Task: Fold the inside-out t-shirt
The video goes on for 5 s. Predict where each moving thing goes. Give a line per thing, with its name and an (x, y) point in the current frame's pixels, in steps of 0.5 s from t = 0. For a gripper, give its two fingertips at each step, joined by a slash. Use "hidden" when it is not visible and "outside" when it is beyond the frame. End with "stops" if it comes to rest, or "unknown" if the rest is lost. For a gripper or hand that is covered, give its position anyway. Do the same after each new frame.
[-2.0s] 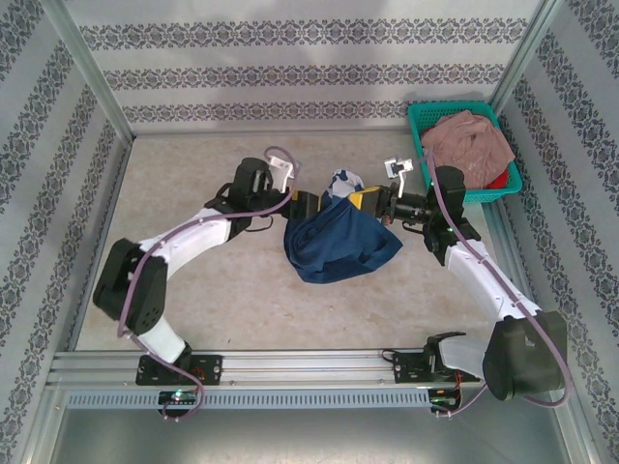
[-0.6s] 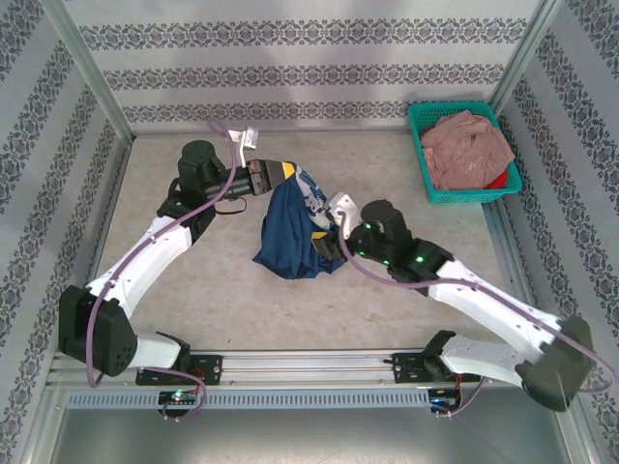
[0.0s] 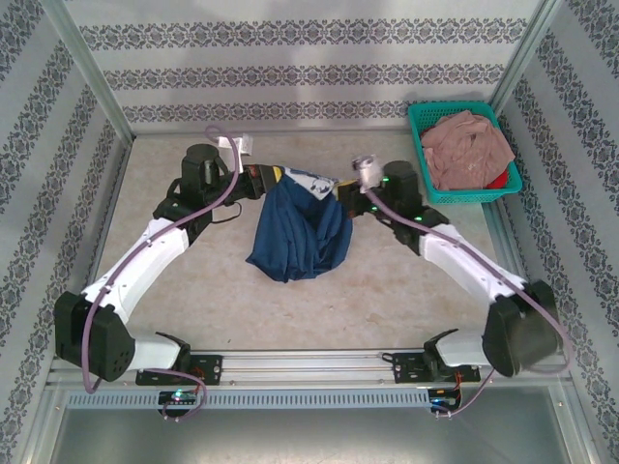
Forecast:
navy blue t-shirt: (300, 225) (312, 230) (323, 228) (334, 222) (333, 225) (333, 228) (326, 231) (313, 234) (314, 233) (320, 234) (324, 232)
robot's left gripper: (279, 172)/(279, 172) (255, 193)/(273, 194) (308, 247)/(317, 251) (301, 270)/(307, 273) (309, 223)/(323, 229) (325, 225)/(325, 225) (301, 182)/(301, 182) (299, 190)/(299, 190) (284, 186)/(284, 187) (262, 190)/(277, 193) (314, 210)/(315, 210)
robot's right gripper: (335, 189)/(336, 189) (337, 186)/(337, 186) (343, 181)/(343, 181) (371, 157)/(372, 157) (366, 193)/(366, 193) (374, 193)/(374, 193) (376, 201)/(376, 201) (336, 220)/(350, 211) (335, 201)/(336, 201) (333, 180)/(334, 180) (351, 169)/(351, 169)

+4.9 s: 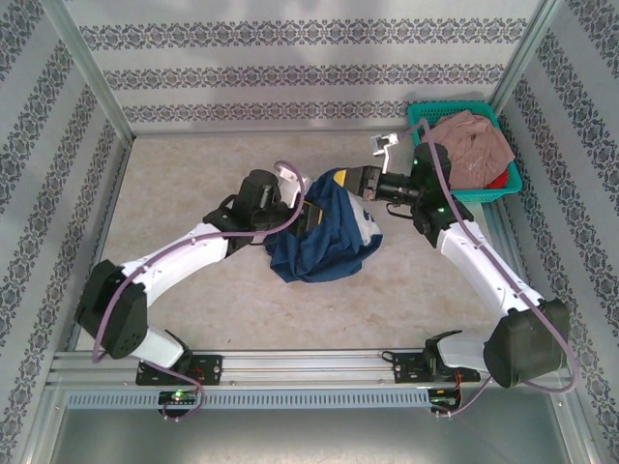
navy blue t-shirt: (324, 234) (326, 222) (325, 214) (328, 210) (332, 207) (335, 206) (327, 216) (316, 226) (320, 205) (327, 176) (322, 194)
robot's left gripper: (317, 210)/(321, 213) (285, 196)/(285, 196) (265, 174)/(280, 175) (309, 226)/(321, 234) (324, 228)/(339, 240) (333, 216)/(333, 216) (301, 177)/(301, 177) (295, 179)/(295, 179) (256, 155)/(257, 155) (239, 124)/(239, 124) (235, 172)/(235, 172)
robot's right gripper: (336, 176)/(337, 177) (362, 158)/(363, 158) (336, 144)/(336, 144) (336, 137)/(336, 137) (345, 129)/(345, 130) (355, 130)/(356, 131) (338, 154)/(356, 156) (318, 242)/(331, 238) (386, 168)/(386, 168) (377, 110)/(377, 110) (351, 166)/(351, 166)

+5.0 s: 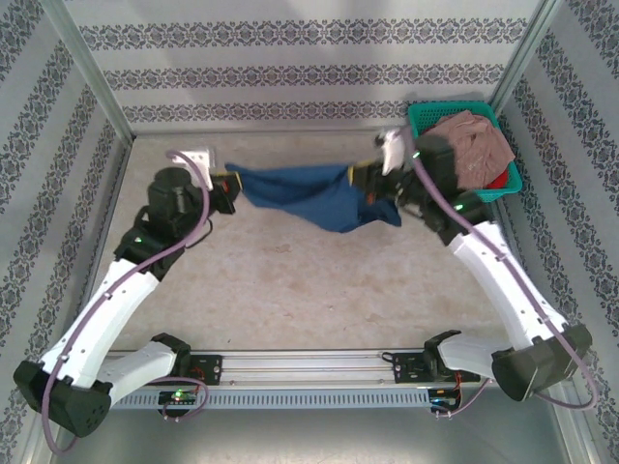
navy blue t-shirt: (322, 194) (318, 229) (321, 229) (315, 232) stops
robot's left gripper: (236, 175)/(236, 175) (251, 228)/(251, 228) (253, 224)/(254, 224) (236, 226)/(244, 225) (283, 244)/(295, 248) (298, 234)/(306, 237) (311, 222)/(311, 222) (298, 212)/(298, 212) (296, 220)/(297, 220) (271, 228)/(285, 229) (282, 241)/(289, 240)
robot's right gripper: (350, 170)/(350, 170) (324, 243)/(334, 236) (292, 260)/(301, 237) (302, 224)/(303, 224) (303, 214)/(304, 214) (306, 211)/(307, 212) (308, 211)/(309, 211) (326, 208)/(336, 204) (301, 239)/(308, 233) (309, 215)/(309, 214) (313, 209)/(313, 209)

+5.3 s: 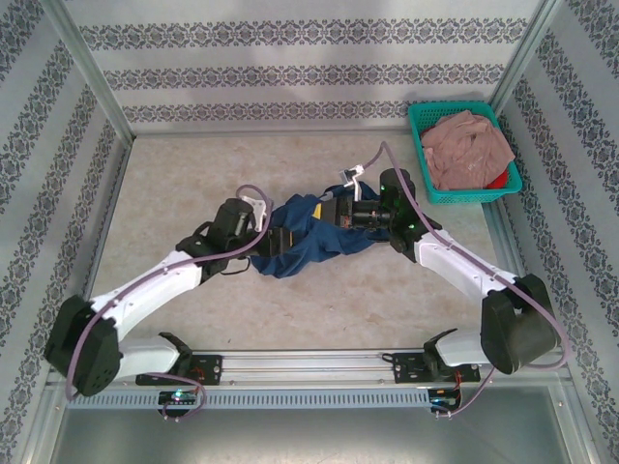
robot's left gripper: (275, 236)/(289, 238) (293, 228)/(305, 234) (302, 222)/(302, 222) (298, 218)/(298, 218) (298, 219)/(298, 219) (298, 219)/(298, 219) (297, 219)/(298, 219) (297, 219)/(298, 219) (283, 213)/(288, 213) (302, 233)/(309, 238) (308, 216)/(318, 221)
robot's right gripper: (312, 212)/(312, 213) (311, 216)/(311, 217) (323, 216)/(324, 216) (324, 235)/(331, 228) (311, 241)/(316, 237) (315, 232)/(321, 228) (314, 232)/(322, 227) (311, 235)/(318, 230) (321, 204)/(321, 204) (319, 199)/(319, 199) (320, 198)/(320, 198)

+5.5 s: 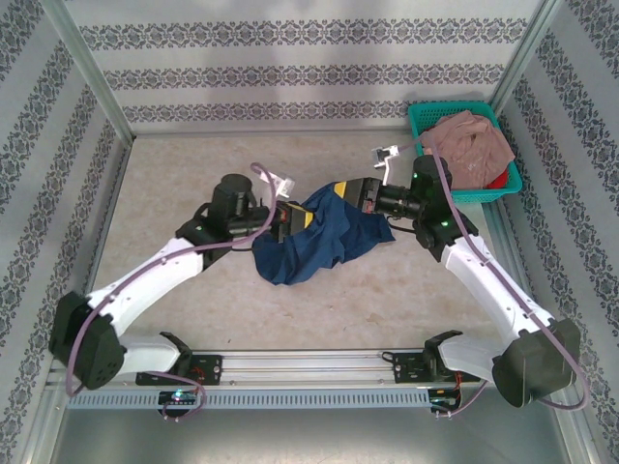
navy blue t-shirt: (318, 234) (317, 236) (316, 239) (316, 243) (317, 243) (315, 243) (318, 243) (319, 243) (278, 195) (248, 176) (243, 184)
robot's left gripper: (311, 216)/(312, 216) (304, 216)/(304, 216) (288, 220)/(288, 221) (268, 238)/(284, 243) (287, 238)/(302, 244) (290, 234)/(290, 234) (270, 246)/(292, 250) (287, 209)/(297, 207) (252, 125)/(253, 124) (263, 149)/(263, 149) (254, 184)/(254, 184)
robot's right gripper: (336, 189)/(336, 189) (339, 193)/(339, 193) (331, 227)/(331, 227) (311, 222)/(311, 222) (314, 217)/(315, 218) (331, 236)/(337, 236) (345, 205)/(364, 205) (348, 203)/(355, 202) (397, 110)/(399, 110) (306, 187)/(326, 187) (277, 160)/(297, 162)

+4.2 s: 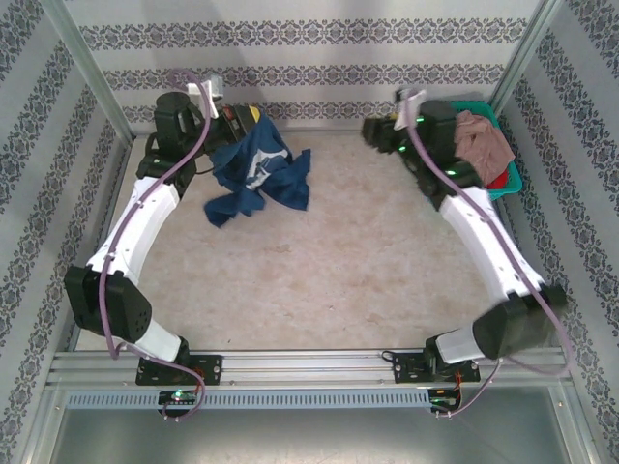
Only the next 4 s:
navy blue t-shirt: (257, 171) (242, 179) (247, 188) (271, 183) (309, 171) (311, 227) (309, 235) (318, 239) (326, 243)
robot's left gripper: (255, 113)/(256, 113) (261, 154)/(262, 153) (252, 197)/(252, 197) (247, 220)/(247, 220) (238, 163)/(238, 163) (248, 256)/(258, 255) (245, 235)/(264, 230) (255, 246)/(256, 246) (260, 246)/(260, 246)
robot's right gripper: (366, 121)/(385, 120) (289, 183)/(309, 185) (270, 167)/(289, 169) (284, 180)/(285, 181) (369, 112)/(370, 112) (389, 241)/(403, 245) (310, 234)/(332, 229) (307, 214)/(311, 214) (343, 244)/(343, 244)

